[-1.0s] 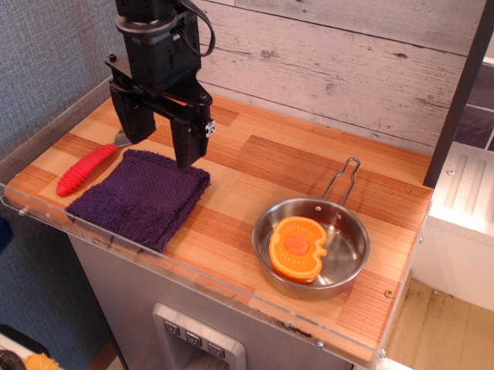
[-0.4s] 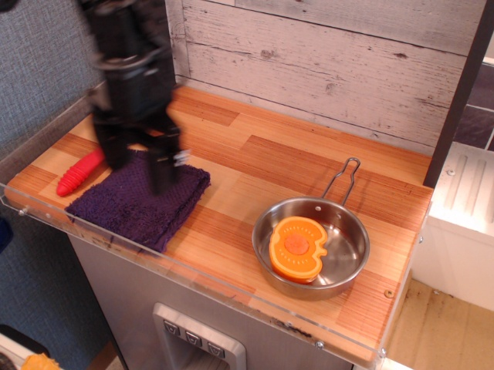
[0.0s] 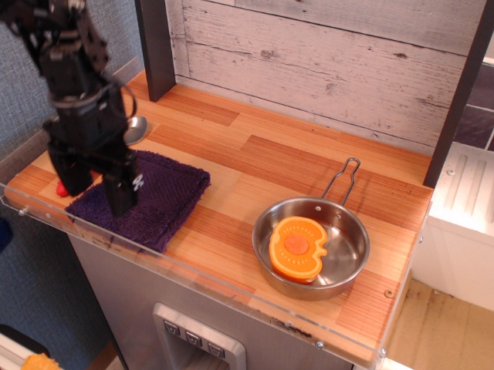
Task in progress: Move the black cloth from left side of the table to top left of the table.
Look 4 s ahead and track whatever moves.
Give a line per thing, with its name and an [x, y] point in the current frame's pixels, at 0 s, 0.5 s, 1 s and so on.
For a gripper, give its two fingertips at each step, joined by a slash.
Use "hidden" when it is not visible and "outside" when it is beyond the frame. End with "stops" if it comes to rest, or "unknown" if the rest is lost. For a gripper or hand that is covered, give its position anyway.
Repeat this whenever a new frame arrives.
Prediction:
dark purple folded cloth: [140, 198] [157, 190] [198, 165] [224, 135] [239, 126] stops
black robot gripper: [77, 193]/[120, 215] [93, 195]/[134, 217] [139, 169]/[178, 190] [169, 139]/[208, 158] [184, 128]/[224, 145] [191, 73]/[235, 90] [157, 113]/[205, 132] [149, 127]/[195, 148] [141, 140]/[184, 163]

